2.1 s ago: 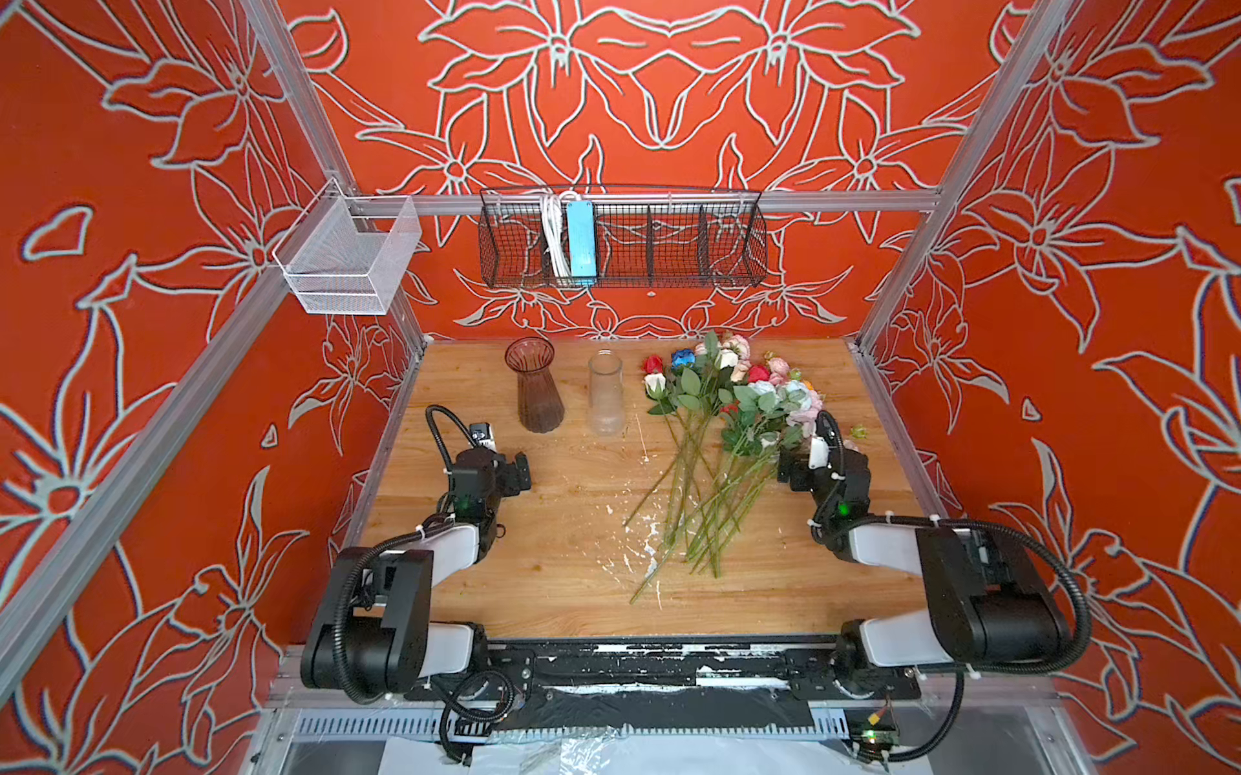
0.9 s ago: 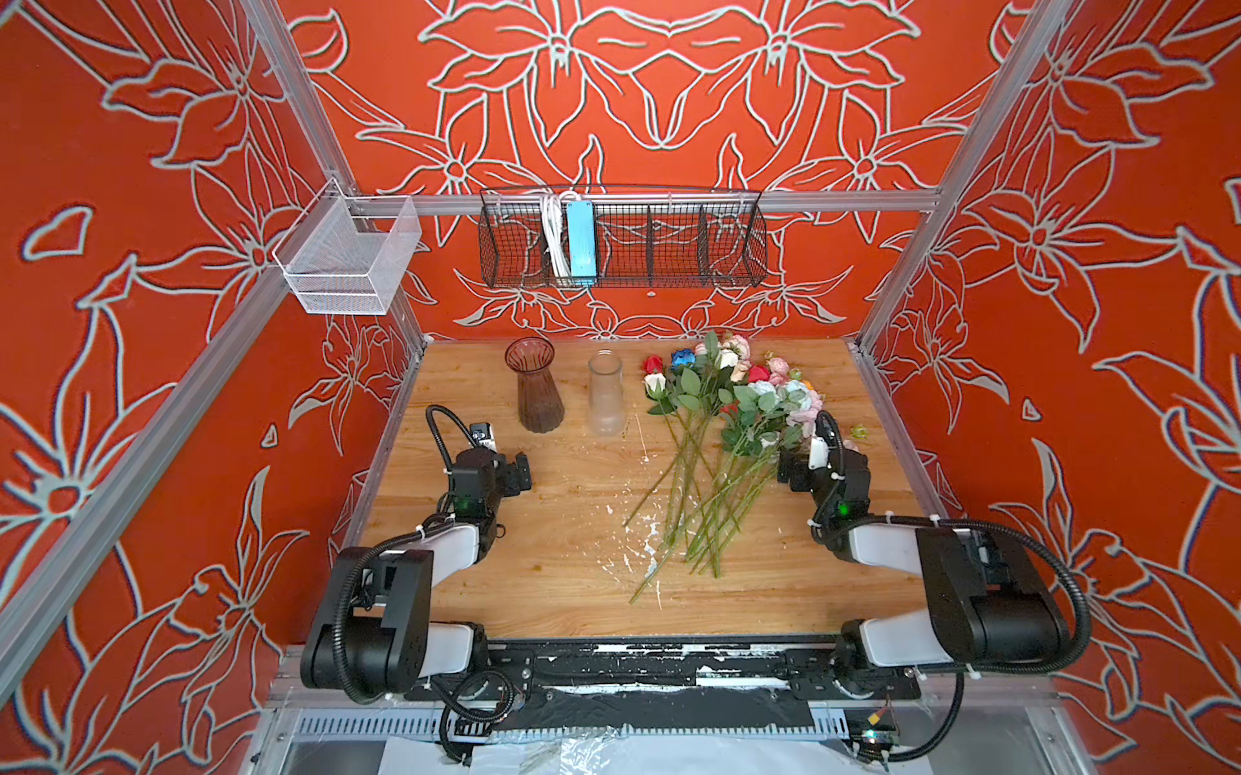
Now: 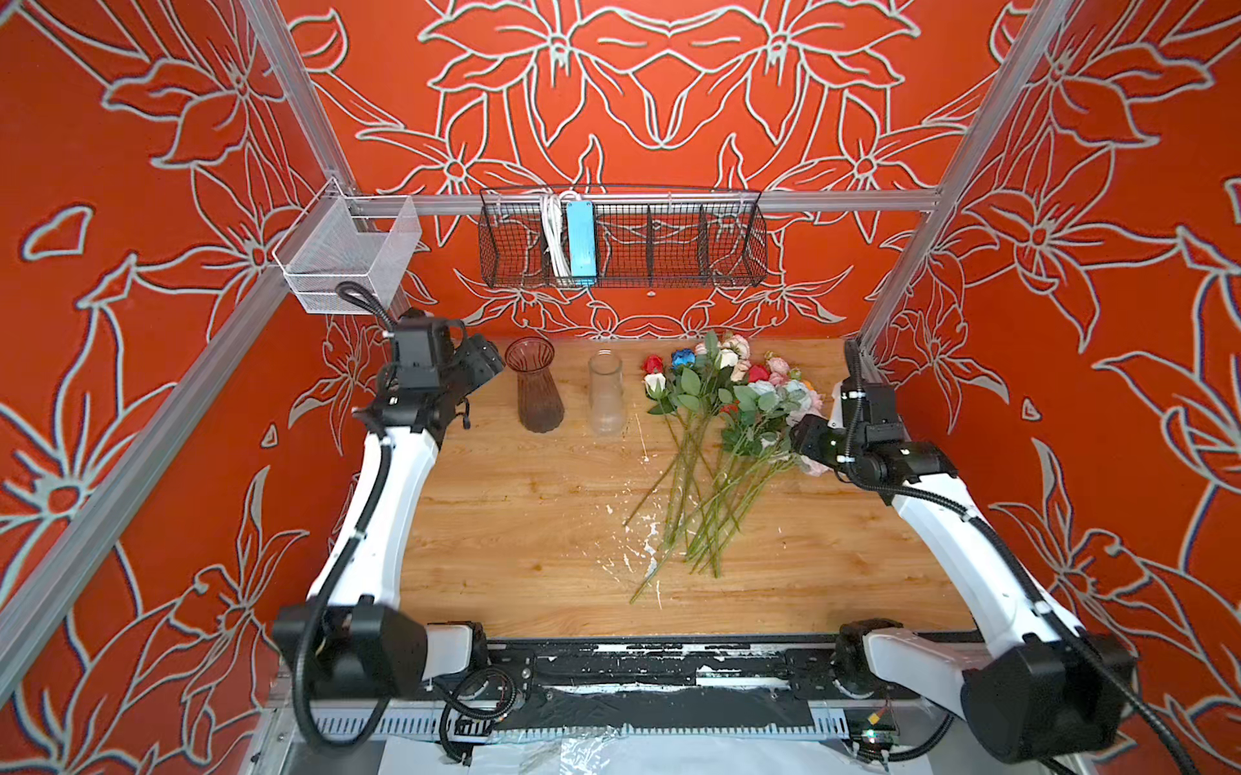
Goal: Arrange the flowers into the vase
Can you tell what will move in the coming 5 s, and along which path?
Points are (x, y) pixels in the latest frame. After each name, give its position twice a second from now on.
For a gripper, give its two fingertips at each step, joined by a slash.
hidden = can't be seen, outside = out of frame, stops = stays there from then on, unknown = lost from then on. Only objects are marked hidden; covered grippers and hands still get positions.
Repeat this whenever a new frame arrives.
dark red ribbed glass vase: (535, 386) (535, 386) (535, 386) (537, 396) (546, 426) (584, 454) (603, 459) (607, 454) stops
pale blue flower stem: (754, 444) (754, 444) (754, 444) (754, 444) (754, 444) (750, 446) (740, 451) (745, 438) (751, 424) (754, 415) (758, 400)
robot's left gripper: (458, 371)/(492, 346) (491, 365)/(517, 349) (505, 374)/(523, 362) (516, 374)/(520, 371) (521, 411)/(525, 409) (575, 460)/(579, 458) (583, 449)/(587, 448) (589, 438)/(596, 435) (587, 432)/(602, 427) (571, 421)/(607, 411) (559, 404)/(600, 397)
robot's right gripper: (793, 429)/(819, 441) (779, 442)/(802, 452) (781, 445)/(804, 454) (788, 445)/(810, 454) (778, 444)/(799, 454) (725, 455)/(742, 466) (719, 464)/(723, 466) (728, 454)/(730, 455) (733, 446)/(735, 446) (734, 436)/(735, 437) (733, 426)/(734, 427)

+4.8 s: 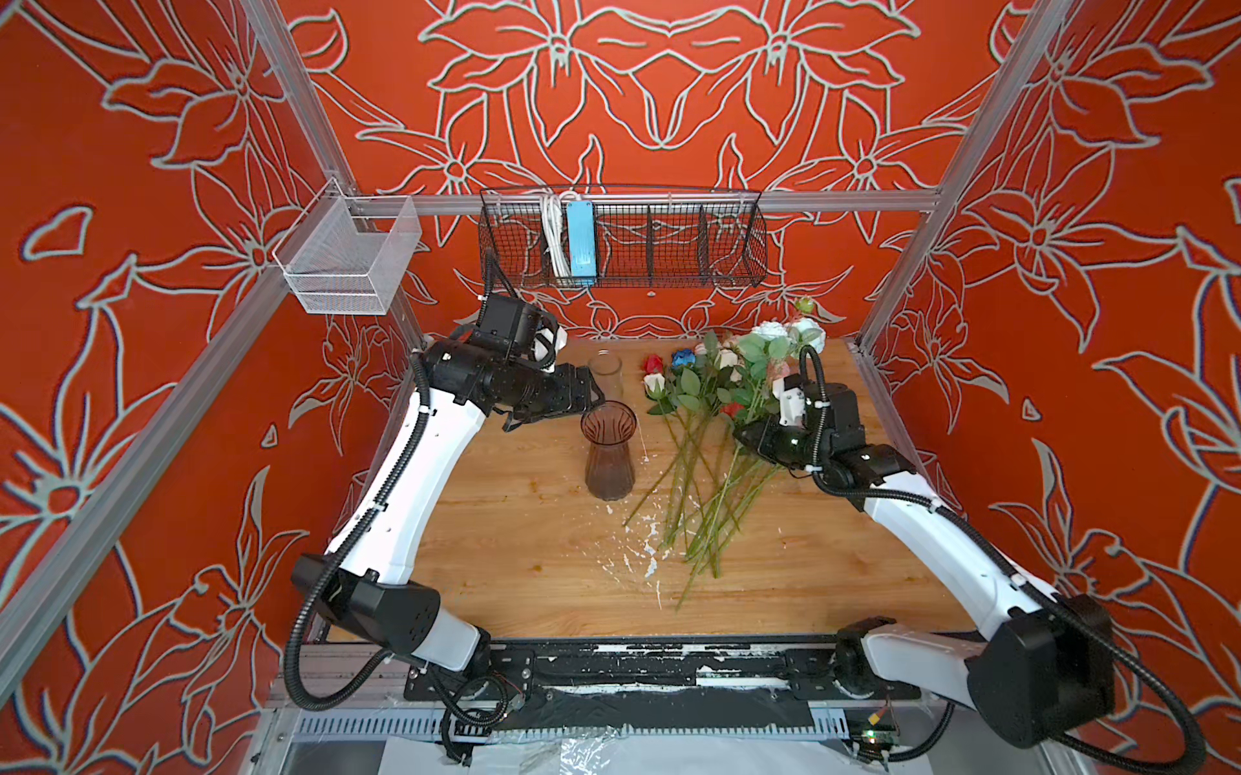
pale blue flower stem: (756, 407) (762, 387) (777, 349) (788, 331) (793, 326) (777, 309) (747, 245) (634, 152) (560, 138) (578, 189) (616, 277)
robot's left gripper: (564, 407)/(603, 399) (553, 396)/(593, 392) (611, 373)/(640, 390) (713, 405)/(741, 423) (747, 416)/(762, 424) (755, 407)/(757, 407) (736, 357)/(738, 357) (655, 307)/(658, 309) (595, 273)/(597, 273) (607, 313)/(609, 313) (624, 375)/(626, 376)
robot's right gripper: (733, 432)/(735, 432) (733, 414)/(734, 415) (738, 381)/(739, 382) (752, 373)/(753, 373) (753, 373)/(754, 374) (745, 375)/(759, 380) (785, 416)/(807, 420) (774, 451)/(797, 459) (764, 447)/(787, 455) (765, 450)/(789, 458) (746, 454)/(762, 459)

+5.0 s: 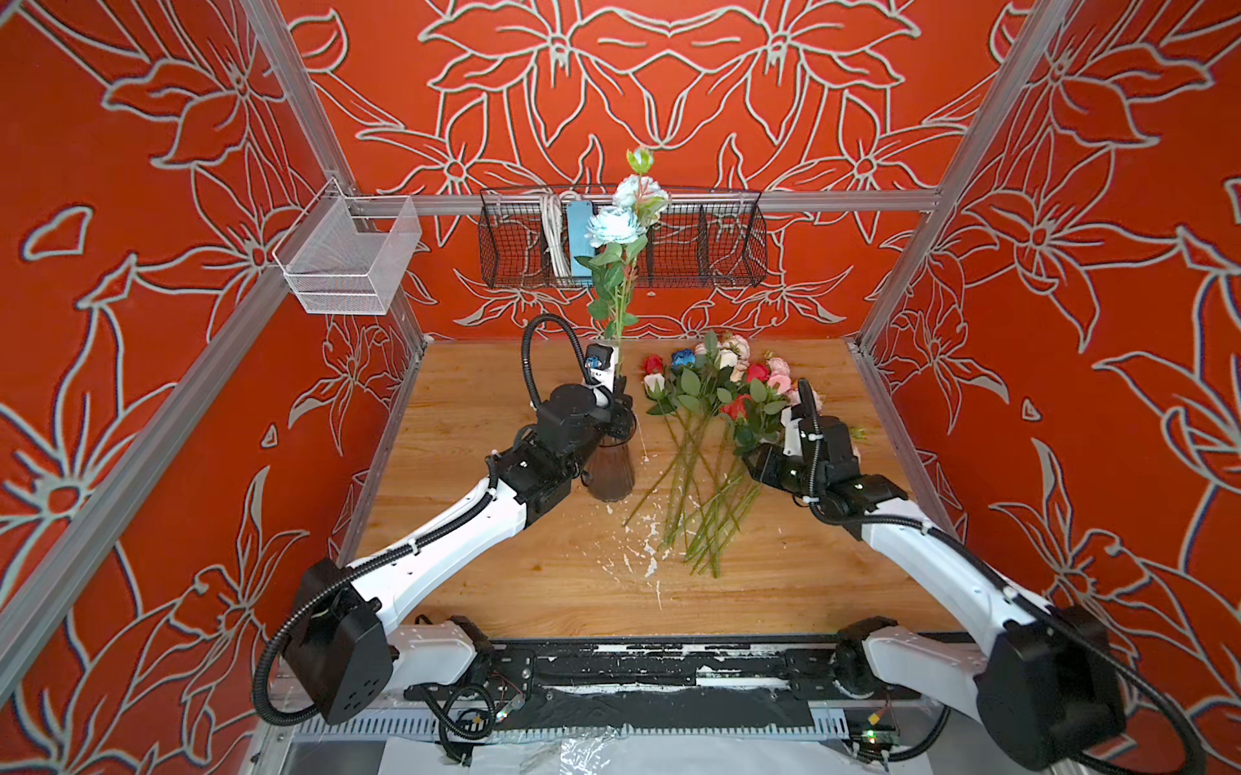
pink rose: (762, 453) (762, 453) (761, 449) (764, 418) (768, 356) (737, 264) (669, 227) (631, 294) (593, 362) (601, 351) (578, 356)
robot's left gripper: (624, 378)/(626, 378) (615, 395)/(623, 398) (601, 382)/(614, 386) (563, 393)/(580, 398) (541, 385)/(582, 389) (461, 406)/(502, 380) stops
robot's right gripper: (745, 455)/(761, 461) (744, 436)/(757, 440) (749, 445)/(758, 448) (755, 430)/(756, 431) (761, 385)/(763, 385) (708, 299)/(709, 299) (637, 273)/(638, 273) (592, 365)/(594, 364) (589, 382)/(610, 371) (600, 363)/(633, 348) (591, 412)/(623, 391)

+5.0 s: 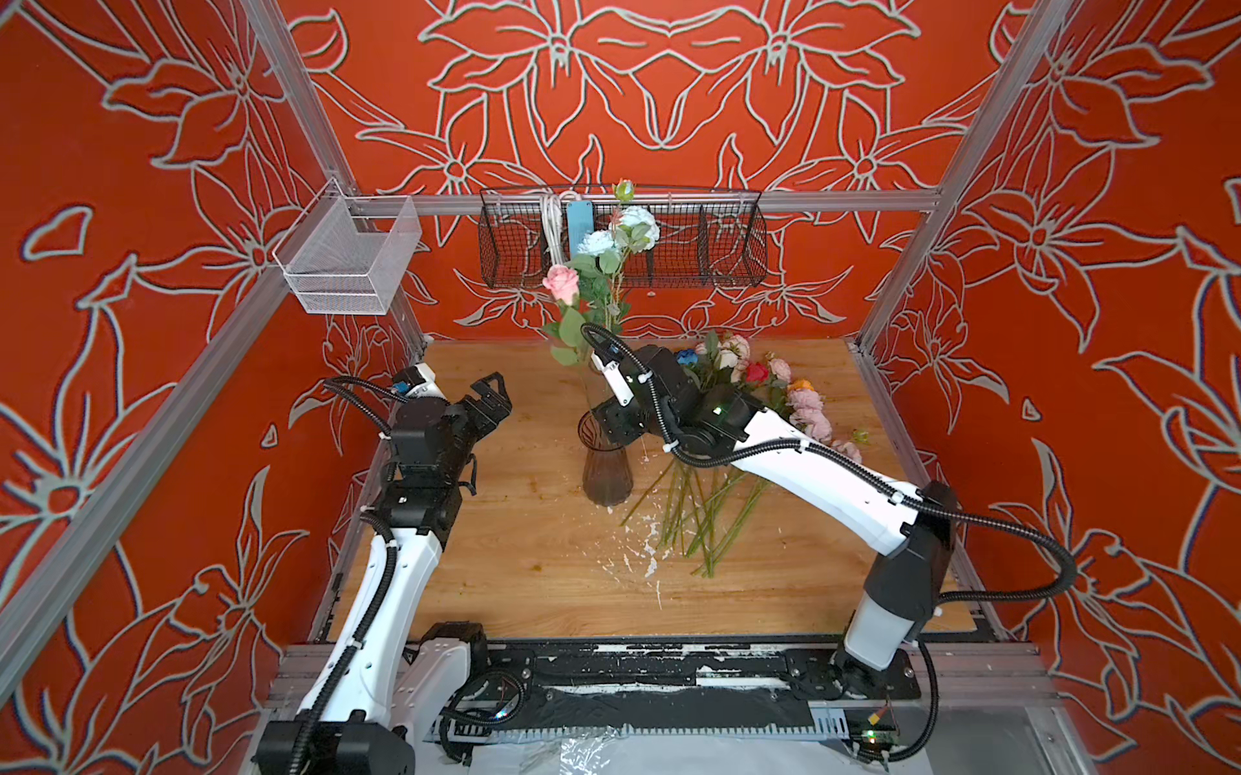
pink peony stem: (779, 467) (779, 467) (779, 467) (779, 467) (779, 466) (779, 463) (777, 459) (776, 455) (774, 442) (787, 399) (790, 336)
robot's left gripper: (463, 403)/(499, 376) (462, 405)/(498, 377) (500, 384)/(523, 364) (553, 385)/(571, 374) (553, 385)/(572, 375) (552, 387)/(571, 376) stops
robot's right gripper: (591, 412)/(623, 391) (624, 406)/(655, 389) (782, 433)/(800, 437) (750, 465)/(760, 473) (747, 461)/(756, 469) (747, 457)/(753, 464) (746, 457)/(749, 459) (742, 454)/(750, 462) (750, 444)/(752, 446) (760, 415)/(763, 417) (762, 365)/(765, 366)

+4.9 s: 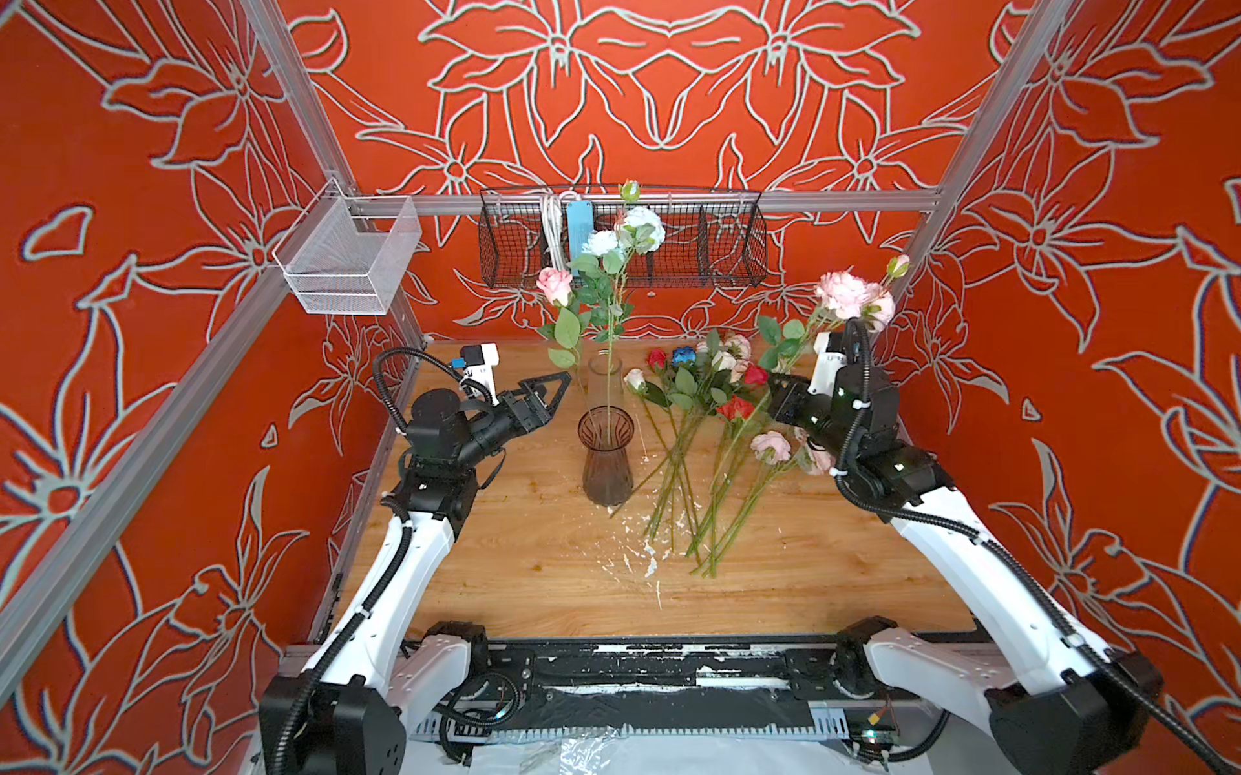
pink peony stem: (801, 353) (748, 269) (643, 295) (612, 336) stops
robot's left gripper: (546, 388)/(569, 378) (493, 385)/(522, 367) (481, 390)/(509, 367) (482, 392)/(506, 367) (484, 391)/(507, 365) (499, 390)/(519, 367) (549, 384)/(570, 380) (559, 383)/(581, 391) stops
robot's right gripper: (768, 376)/(771, 376) (702, 307)/(705, 307) (615, 326)/(618, 325) (597, 373)/(601, 371) (588, 396)/(611, 383) (662, 410)/(688, 400) (729, 441)/(740, 443) (688, 442)/(693, 444) (674, 433)/(681, 436) (647, 423)/(660, 424) (652, 439)/(663, 438)

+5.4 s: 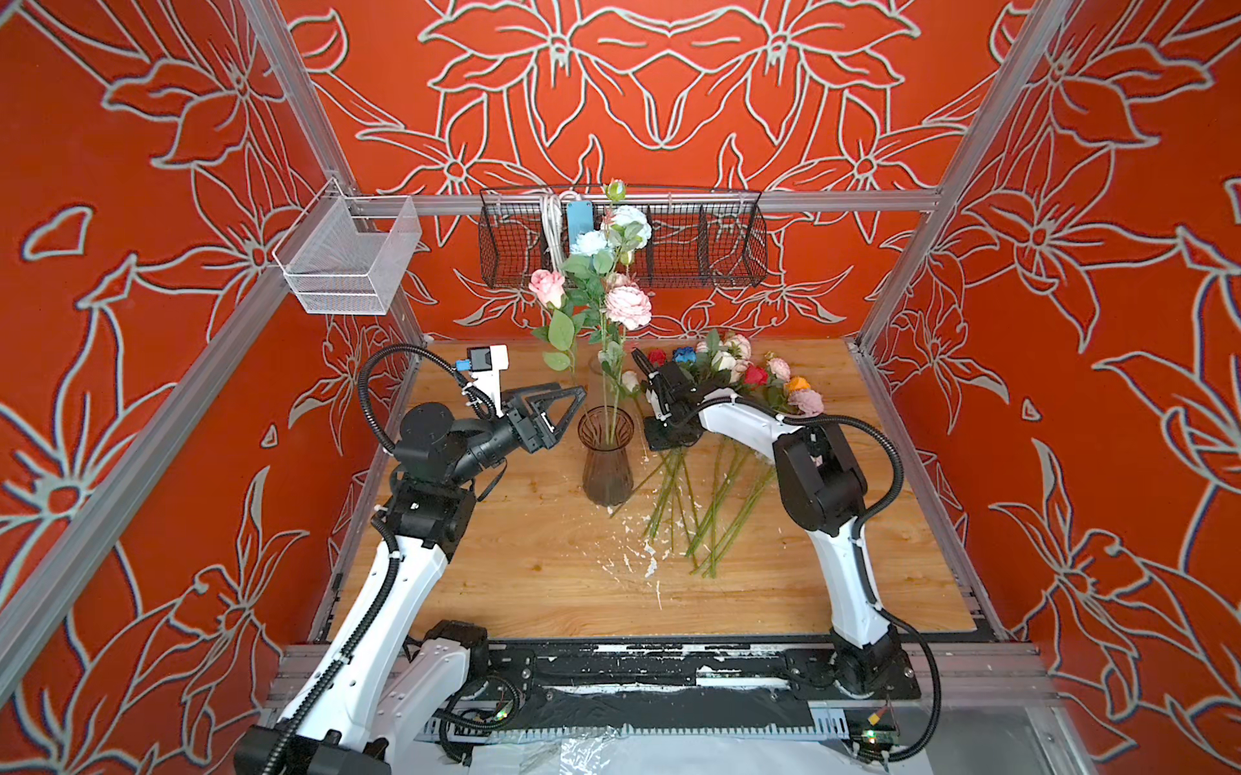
white rose: (663, 440) (668, 422) (685, 405) (722, 394) (749, 392) (744, 359) (710, 282) (640, 286) (585, 317) (563, 352) (541, 388)
robot's left gripper: (560, 386)/(583, 392) (560, 387)/(583, 393) (559, 386)/(583, 393) (491, 396)/(527, 388) (433, 422)/(464, 387) (435, 419)/(462, 382) (460, 405)/(484, 373) (482, 403)/(498, 370) (481, 396)/(495, 363) (487, 389)/(499, 358) (491, 391)/(502, 360)
robot's right gripper: (652, 444)/(654, 443) (652, 435)/(652, 435) (668, 417)/(669, 417) (723, 415)/(724, 415) (750, 411)/(751, 411) (743, 384)/(743, 384) (699, 329)/(699, 329) (636, 266)/(637, 266) (582, 365)/(584, 364) (615, 357)/(632, 347) (731, 400)/(749, 401)

